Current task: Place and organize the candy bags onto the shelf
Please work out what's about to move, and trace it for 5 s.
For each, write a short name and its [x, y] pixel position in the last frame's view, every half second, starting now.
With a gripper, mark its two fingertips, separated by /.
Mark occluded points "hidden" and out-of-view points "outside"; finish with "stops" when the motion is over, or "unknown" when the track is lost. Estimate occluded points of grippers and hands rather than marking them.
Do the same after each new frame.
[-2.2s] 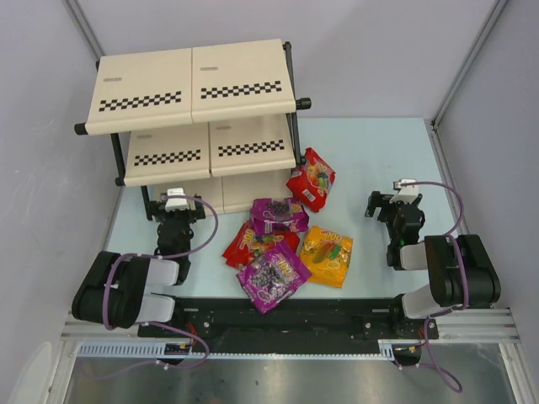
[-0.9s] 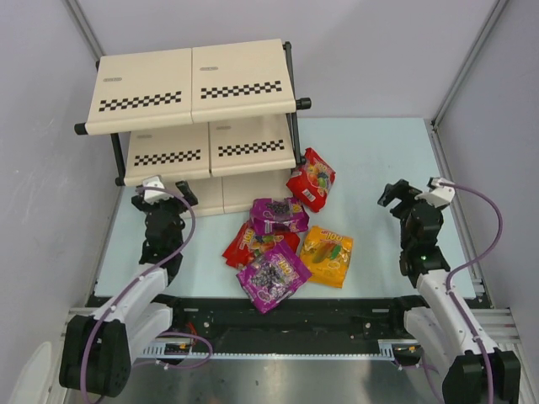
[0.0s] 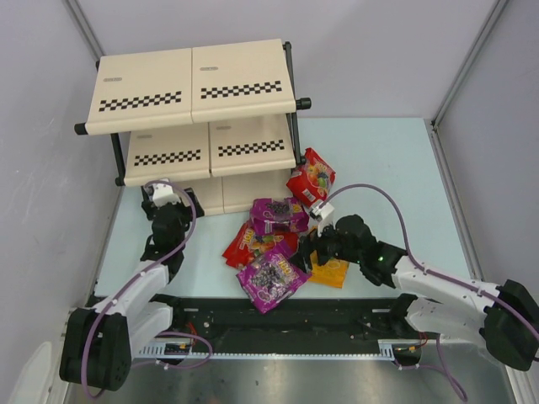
purple candy bag: [273, 276] [272, 277] [302, 241] hidden hidden [310, 244] [304, 248] [284, 267] [277, 282] stops
robot's right gripper: [289, 258]/[307, 241] [285, 265]/[294, 255] [306, 240]/[306, 240] [338, 210]/[338, 210] [276, 245]/[296, 229] [349, 206]/[367, 208] [339, 235]/[339, 235] [304, 284]/[304, 284] [283, 298]/[299, 276] [283, 269]/[299, 246] [279, 293]/[291, 267]

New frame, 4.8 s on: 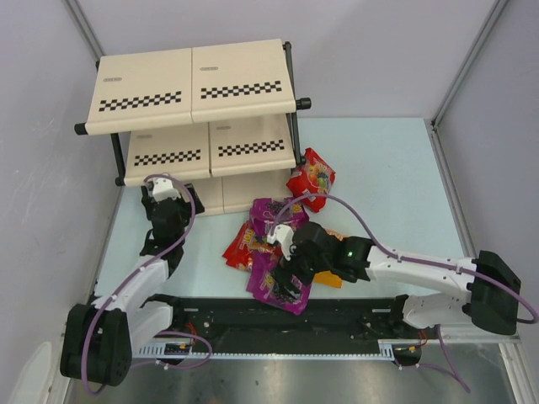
purple candy bag: [280, 282] [277, 274] [260, 228] [193, 89] [167, 84] [190, 65] [219, 47] [221, 56] [215, 60] [209, 72] [205, 69]
robot's right gripper: [280, 291]/[292, 266] [282, 282]/[283, 280] [273, 240]/[273, 239] [214, 98]/[216, 97] [177, 92]/[179, 91] [231, 41]/[232, 41] [228, 52]/[230, 52] [231, 58]/[232, 59] [222, 60]/[223, 61] [210, 55]/[227, 59] [269, 49]/[293, 54]

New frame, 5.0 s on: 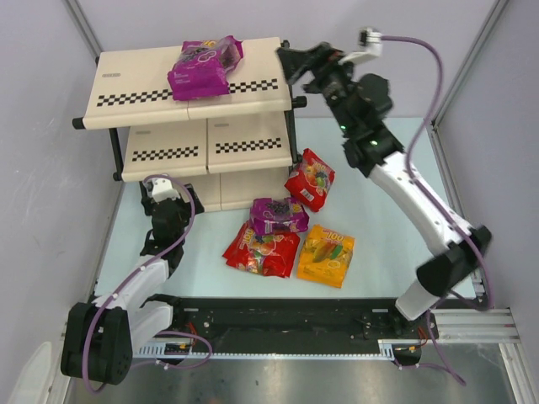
purple candy bag: [279, 215] [279, 215] [279, 215] [279, 215] [281, 216] [283, 231] [282, 256] [293, 252] [314, 235] [303, 244] [284, 258]
robot's right gripper: [279, 49]/[304, 54] [333, 146]/[356, 153] [310, 209]/[332, 214] [293, 214]/[312, 221] [297, 214]/[297, 214] [293, 231]/[293, 231] [299, 251]/[299, 251] [312, 245]/[312, 245] [325, 231]/[325, 231] [310, 238]/[310, 238] [250, 257]/[260, 246]

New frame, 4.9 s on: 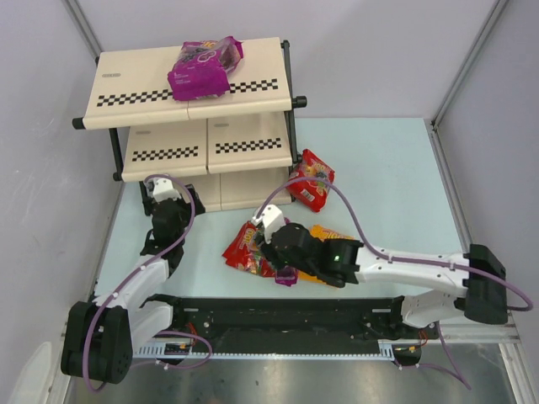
purple candy bag: [286, 252] [279, 285] [282, 284] [273, 289] [260, 290] [251, 291] [251, 291] [251, 291] [272, 265] [308, 213] [293, 239]
robot's right gripper: [260, 251]/[267, 244] [240, 255]/[256, 238] [305, 242]/[311, 239] [294, 281]/[294, 281] [274, 264]/[291, 249] [264, 275]/[275, 254] [259, 279]/[276, 264] [259, 288]/[272, 278] [282, 261]/[282, 261] [313, 225]/[313, 225] [270, 267]/[283, 255]

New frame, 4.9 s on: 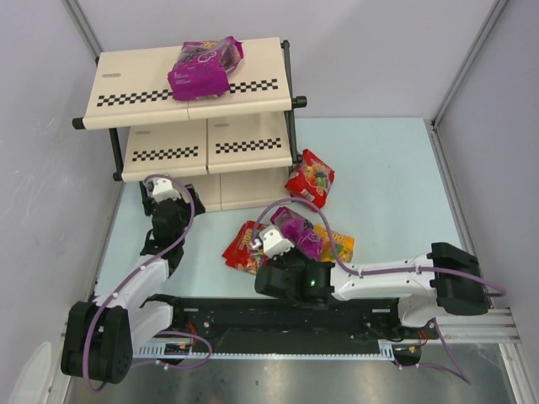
purple candy bag: [296, 235] [285, 250] [278, 258] [276, 262] [275, 266] [275, 266] [275, 268] [275, 271] [277, 270] [268, 223] [266, 151]
robot's left gripper: [168, 202]/[195, 193] [168, 202]/[194, 193] [168, 202]/[195, 193] [168, 202]/[195, 193] [173, 195]/[197, 184] [211, 214]/[231, 214] [244, 267]/[266, 272] [249, 270]/[266, 274] [265, 272]/[265, 272] [256, 233]/[256, 233] [248, 166]/[248, 166]
robot's right gripper: [295, 245]/[295, 245] [250, 276]/[262, 262] [281, 237]/[281, 237] [273, 266]/[278, 262] [307, 241]/[321, 236] [314, 245]/[328, 240] [314, 244]/[328, 239] [315, 245]/[329, 240] [318, 244]/[331, 240] [326, 240]/[340, 236] [327, 240]/[341, 236]

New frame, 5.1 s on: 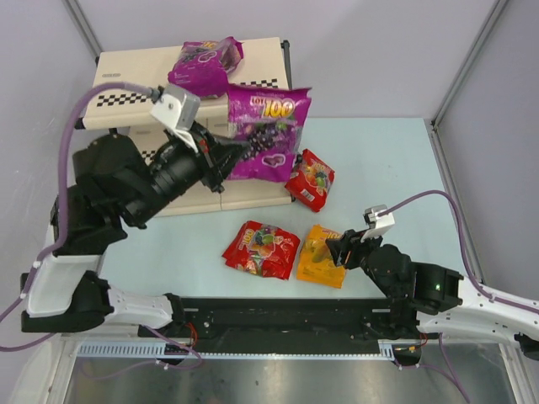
purple candy bag: [266, 133] [210, 73] [162, 64] [118, 63] [122, 56] [126, 55] [142, 55] [145, 59] [149, 67] stops
robot's left gripper: [246, 142]/[246, 142] [199, 82]/[199, 82] [152, 75]/[152, 75] [105, 70]/[105, 70] [112, 64]/[112, 64] [113, 61]/[113, 61] [131, 60]/[131, 60] [135, 63]/[135, 63] [133, 66]/[145, 62] [121, 70]/[139, 63] [84, 58]/[110, 47]
robot's right gripper: [327, 240]/[341, 236] [332, 240]/[347, 236] [334, 239]/[350, 235] [329, 238]/[345, 234] [325, 236]/[341, 232] [321, 232]/[338, 228] [321, 234]/[337, 229] [322, 233]/[338, 228] [322, 233]/[339, 228] [329, 224]/[348, 219] [332, 103]/[363, 101]

